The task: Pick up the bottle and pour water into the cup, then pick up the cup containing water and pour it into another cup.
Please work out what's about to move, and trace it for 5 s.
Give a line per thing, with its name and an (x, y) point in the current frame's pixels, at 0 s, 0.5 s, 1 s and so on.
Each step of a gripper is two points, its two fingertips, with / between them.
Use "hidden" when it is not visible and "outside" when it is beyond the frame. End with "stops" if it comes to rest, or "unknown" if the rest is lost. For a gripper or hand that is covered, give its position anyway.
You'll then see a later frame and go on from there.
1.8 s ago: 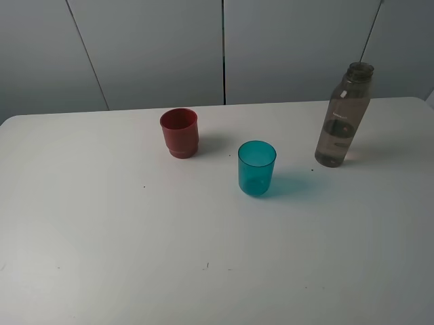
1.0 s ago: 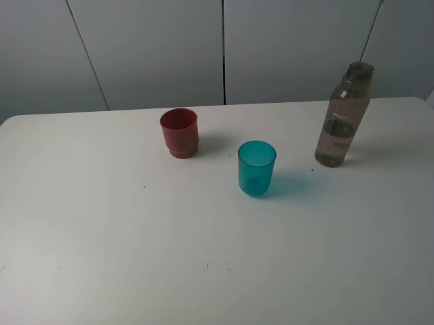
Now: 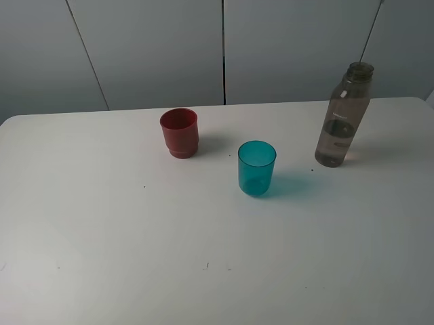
black robot gripper: outside outside (368, 127)/(401, 110) (330, 149)/(373, 138) (316, 149)/(363, 143) (317, 156)/(363, 153) (315, 144)/(361, 142) (313, 130)/(359, 131) (312, 124)/(357, 125) stops

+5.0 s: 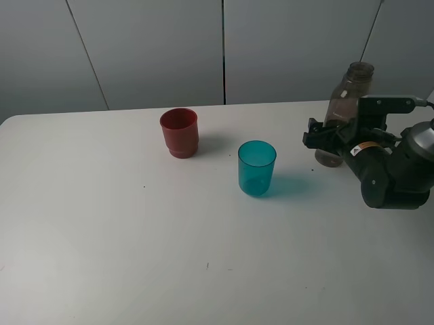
smoky transparent bottle: (343, 116) (342, 116) (341, 116) (340, 97) (328, 88) (322, 94) (317, 98) (315, 101) stops
black robot gripper: (310, 122)/(355, 123) (315, 123)/(353, 124) (317, 124)/(352, 125) (317, 110)/(353, 107) (309, 106)/(344, 90) (307, 113)/(334, 87) (311, 118)/(325, 85) (313, 120)/(322, 84) (315, 119)/(323, 83) (317, 119)/(322, 83) (320, 119)/(320, 83)

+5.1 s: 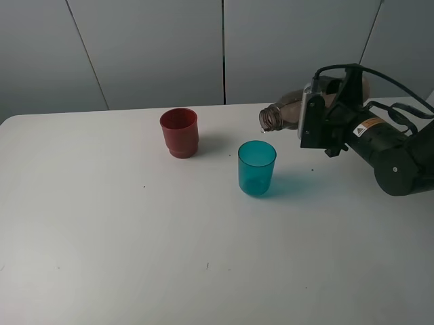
smoky transparent bottle: (316, 103) (315, 104) (315, 105) (315, 104) (315, 103) (315, 102) (315, 102) (313, 103) (311, 104) (316, 97) (328, 80)
black robot gripper: (320, 119)/(319, 83) (322, 120)/(318, 84) (323, 120)/(317, 84) (324, 119)/(316, 83) (325, 117)/(315, 81) (326, 116)/(313, 79) (324, 116)/(313, 79) (320, 118)/(314, 81) (316, 120)/(315, 83) (308, 114)/(326, 88) (304, 96)/(340, 89)

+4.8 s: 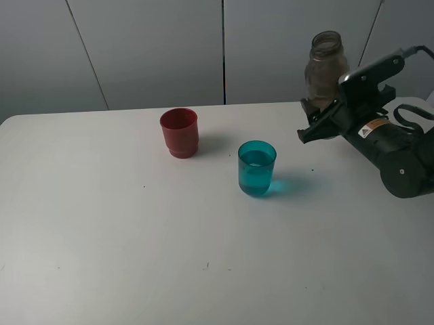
smoky transparent bottle: (326, 85) (332, 70) (309, 86) (297, 95) stops
black robot gripper: (303, 102)/(340, 93) (304, 85)/(339, 82) (285, 100)/(317, 96) (275, 109)/(305, 103) (275, 110)/(305, 103) (274, 115)/(309, 102) (282, 127)/(317, 110) (300, 156)/(337, 134) (300, 190)/(334, 161) (282, 205)/(310, 171) (267, 201)/(292, 166)

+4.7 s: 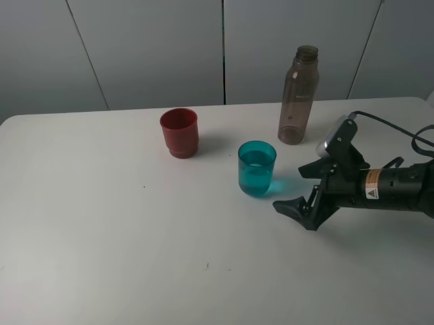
black robot gripper: (273, 204)/(298, 169) (263, 198)/(288, 163) (254, 192)/(277, 156) (244, 186)/(266, 149) (242, 186)/(265, 148) (240, 187)/(263, 151) (233, 181)/(256, 145) (232, 179)/(255, 144) (231, 177)/(254, 143) (230, 178)/(252, 143) (226, 182)/(249, 146)

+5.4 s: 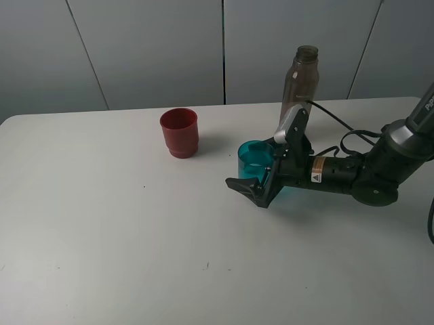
teal transparent cup: (256, 168) (254, 167) (248, 153) (240, 127) (232, 102) (222, 69) (210, 63) (203, 70) (202, 77) stops
black robot gripper: (225, 180)/(248, 146) (228, 176)/(249, 149) (223, 159)/(244, 136) (214, 132)/(236, 110) (205, 105)/(228, 85) (194, 69)/(218, 55) (184, 62)/(206, 51) (179, 72)/(200, 57) (180, 81)/(199, 62) (182, 87)/(196, 62) (180, 90)/(192, 60)

